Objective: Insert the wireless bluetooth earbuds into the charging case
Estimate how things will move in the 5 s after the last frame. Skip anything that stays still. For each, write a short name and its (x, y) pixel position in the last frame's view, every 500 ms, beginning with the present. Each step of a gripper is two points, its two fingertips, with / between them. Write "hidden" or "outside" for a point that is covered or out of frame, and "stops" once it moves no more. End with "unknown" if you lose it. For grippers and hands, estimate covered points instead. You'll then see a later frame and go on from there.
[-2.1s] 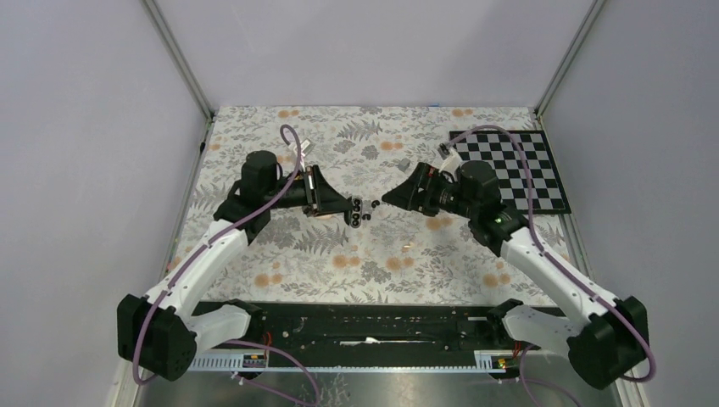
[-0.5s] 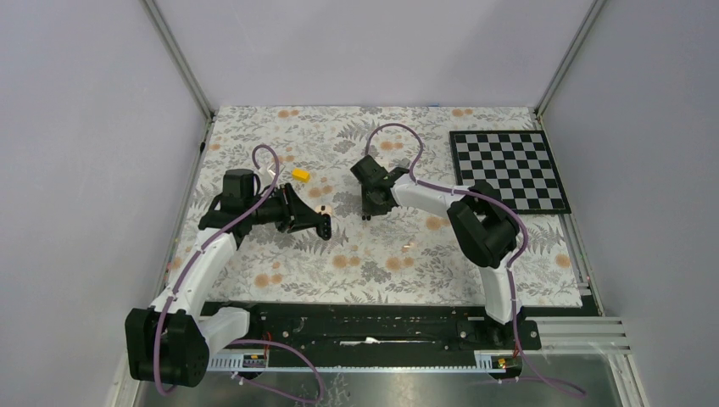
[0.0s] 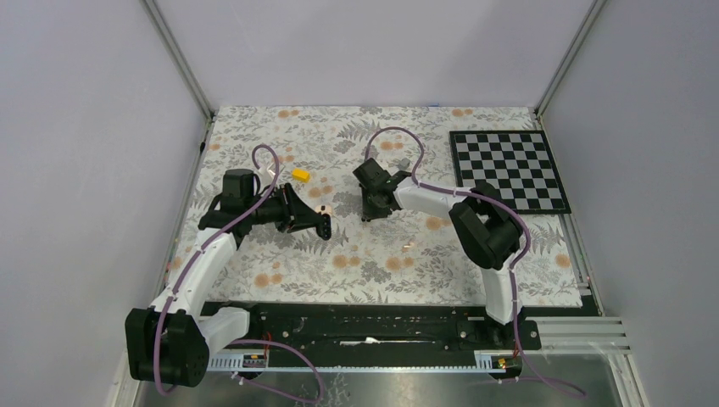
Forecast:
black charging case: (324, 227) (324, 227) (324, 227) (323, 228) (321, 235) (318, 241) (317, 243) (317, 244) (317, 244) (321, 240) (327, 235)
black earbud: (366, 218) (367, 232) (368, 245) (368, 257) (366, 258) (363, 260) (363, 260) (363, 260) (362, 262) (360, 252) (357, 237)
robot's left gripper: (320, 221)/(323, 218) (320, 221)/(323, 218) (321, 218)/(323, 216) (320, 221)/(323, 218) (320, 223)/(323, 221) (315, 236)/(318, 233) (314, 239)/(318, 237) (314, 239)/(317, 237) (314, 239)/(318, 237) (315, 239)/(318, 237) (329, 237)/(331, 236)
robot's right gripper: (367, 218)/(372, 217) (369, 219)/(372, 218) (387, 234)/(390, 235) (370, 249)/(375, 254) (363, 244)/(372, 245) (371, 251)/(379, 249) (371, 250)/(378, 248) (363, 257)/(369, 255) (360, 263)/(365, 262) (366, 258)/(369, 257) (365, 229)/(369, 229)

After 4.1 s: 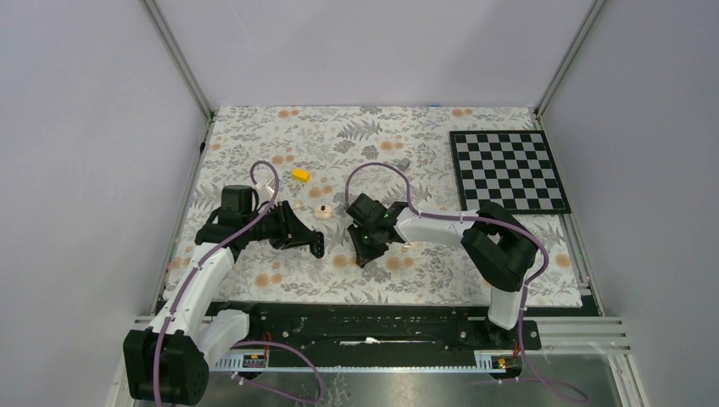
black charging case: (317, 244) (323, 239) (329, 234) (335, 228) stops
black earbud: (362, 263) (359, 248) (356, 233) (353, 218) hidden hidden hidden hidden hidden hidden hidden
robot's left gripper: (314, 239)/(317, 237) (316, 241)/(320, 238) (331, 233)/(333, 233) (332, 224)/(334, 224) stops
robot's right gripper: (360, 263)/(364, 262) (369, 252)/(373, 251) (363, 226)/(367, 226) (354, 219)/(358, 219) (347, 219)/(351, 219) (342, 217)/(346, 218) (337, 219)/(341, 220) stops

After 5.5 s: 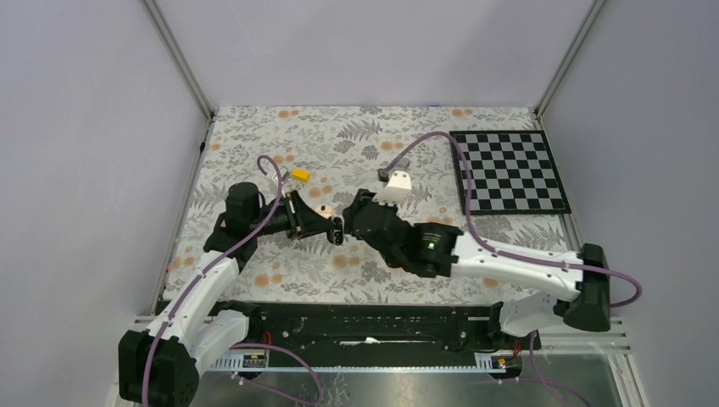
black earbud: hidden (375, 203) (375, 203) (375, 203) (376, 206) hidden hidden hidden (394, 235) stops
robot's right gripper: (344, 210)/(360, 212) (406, 216)/(423, 219) (374, 201)/(384, 202) (373, 200)/(381, 201) (378, 200)/(381, 201) (391, 227)/(393, 227) (381, 248)/(381, 248) (390, 239)/(397, 235) (402, 228)/(409, 226) (396, 232)/(402, 230) (394, 232)/(401, 230)

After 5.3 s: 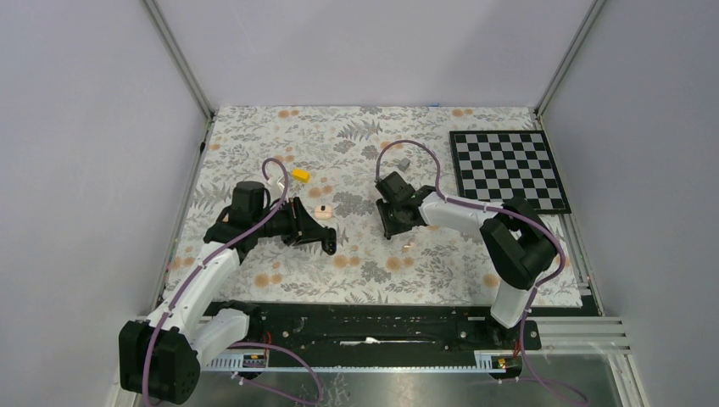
black charging case: (329, 241) (329, 241) (330, 231) (332, 228) (334, 226) (334, 226) (334, 227) (334, 227) (338, 224) stops
black earbud: (389, 236) (388, 238) (378, 236) (361, 234) (345, 232) (340, 233) hidden hidden hidden hidden hidden
robot's left gripper: (326, 236)/(329, 234) (326, 236)/(329, 234) (328, 229)/(331, 227) (331, 222)/(333, 221) (331, 222)/(333, 220) (331, 222)/(333, 220) (331, 222)/(333, 220) (331, 222)/(333, 221) (334, 225)/(336, 223) (340, 218)/(339, 216) (340, 219)/(340, 217)
robot's right gripper: (387, 234)/(394, 232) (388, 235)/(388, 235) (376, 233)/(376, 233) (364, 242)/(364, 242) (347, 229)/(347, 229) (342, 231)/(342, 231) (339, 231)/(339, 231) (334, 231)/(347, 231) (378, 217)/(398, 222) (345, 225)/(357, 232) (347, 230)/(355, 235)

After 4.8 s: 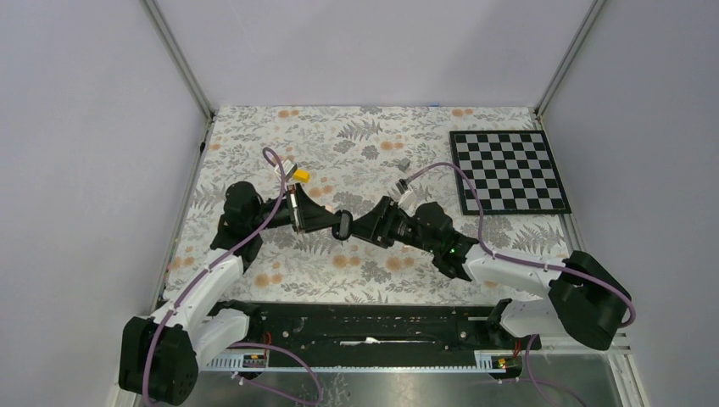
black charging case: (342, 225) (340, 224) (345, 226) (364, 215) (376, 206) stops
pale pink charging case: (324, 211) (324, 211) hidden hidden (324, 211) (324, 211) (324, 211) (324, 211) (326, 211) (333, 210) (339, 210)
robot's left gripper: (340, 219)/(340, 218) (340, 218)/(340, 217) (343, 219)/(344, 217) (374, 200)/(375, 198) (374, 200)/(377, 198) (370, 202)/(374, 200) (350, 192)/(364, 188) (309, 202)/(329, 194) (305, 213)/(326, 201) (328, 211)/(351, 205) (337, 211)/(359, 209)
robot's right gripper: (343, 227)/(352, 232) (348, 233)/(356, 237) (359, 222)/(366, 225) (408, 223)/(426, 230) (424, 228)/(444, 237) (423, 229)/(444, 238) (419, 231)/(443, 240) (412, 235)/(439, 242) stops

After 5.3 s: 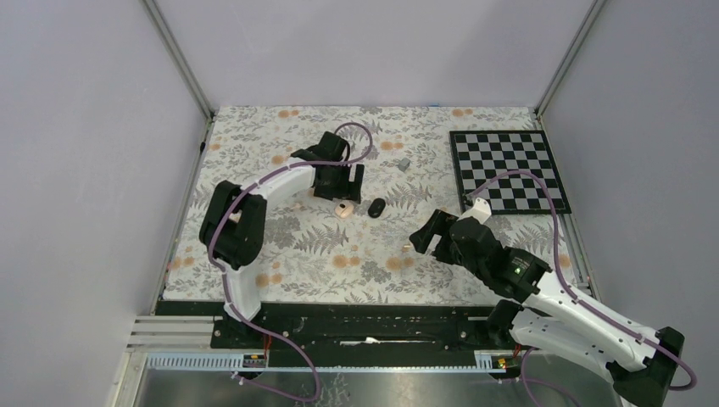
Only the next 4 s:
pale pink charging case: (344, 209) (342, 210) (343, 210) (352, 211) (365, 218) (369, 214) (376, 211) (383, 208) (392, 205)
robot's left gripper: (334, 199)/(359, 201) (335, 208)/(354, 212) (339, 207)/(352, 211) (351, 207)/(364, 205) (364, 219)/(375, 213) (369, 216)/(379, 209) (369, 215)/(379, 208) (368, 214)/(380, 205) (344, 199)/(359, 188)
robot's right gripper: (411, 236)/(436, 244) (411, 236)/(436, 245) (412, 236)/(437, 245) (402, 238)/(425, 247) (379, 231)/(396, 238) (365, 216)/(381, 221) (364, 211)/(375, 215) (367, 211)/(373, 213) (388, 209)/(392, 210)

